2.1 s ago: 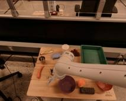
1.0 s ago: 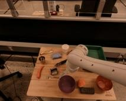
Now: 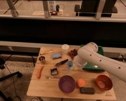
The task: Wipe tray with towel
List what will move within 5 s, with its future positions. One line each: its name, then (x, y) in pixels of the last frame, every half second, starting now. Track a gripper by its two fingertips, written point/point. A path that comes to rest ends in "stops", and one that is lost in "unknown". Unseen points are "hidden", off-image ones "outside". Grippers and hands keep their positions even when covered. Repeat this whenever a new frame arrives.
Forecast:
white towel: (71, 69) (73, 68) (78, 65) (82, 63) (84, 61) (86, 61) (87, 62) (86, 61) (86, 61) (86, 61) (87, 60)
robot's right gripper: (74, 68)/(74, 67) (76, 66)/(76, 65) (81, 63)/(81, 62) (85, 62)/(85, 61) (87, 61)/(87, 60) (90, 60)/(90, 60) (89, 63)/(89, 62) (87, 61)/(87, 60) (89, 62)/(89, 61) (90, 63)/(90, 62) (92, 61)/(92, 61)

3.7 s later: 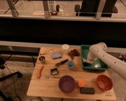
white towel: (85, 61) (86, 61) (86, 60) (87, 60) (87, 60) (88, 60) (88, 60) (89, 59) stops
robot's right gripper: (87, 61)/(87, 60) (89, 63)/(89, 62) (90, 62)/(90, 62) (92, 61)/(92, 61) (93, 61)/(93, 60) (92, 61)/(93, 60) (93, 61)/(93, 60) (93, 61)/(93, 60) stops

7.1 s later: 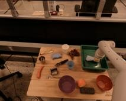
white towel: (90, 59) (90, 58) (91, 58) (91, 56) (91, 54) (89, 53) (88, 53) (88, 56) (88, 59) (90, 60) (92, 60)
robot's right gripper: (94, 60)/(94, 59) (95, 59)/(95, 59) (95, 60)/(95, 59) (95, 58)/(95, 58) (95, 55)/(95, 55) (93, 54)/(93, 53) (92, 53)/(92, 53) (92, 56)/(92, 56) (93, 61)/(93, 60) (95, 63)/(95, 62) (99, 63)/(99, 63)

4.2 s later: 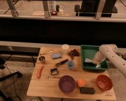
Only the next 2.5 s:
white towel: (89, 61) (91, 60) (92, 59) (93, 58) (91, 54) (90, 52)
robot's right gripper: (93, 62)/(93, 61) (97, 63)/(97, 63) (100, 63)/(100, 63) (97, 59)/(97, 59) (95, 55)/(95, 54) (93, 54)/(93, 53)

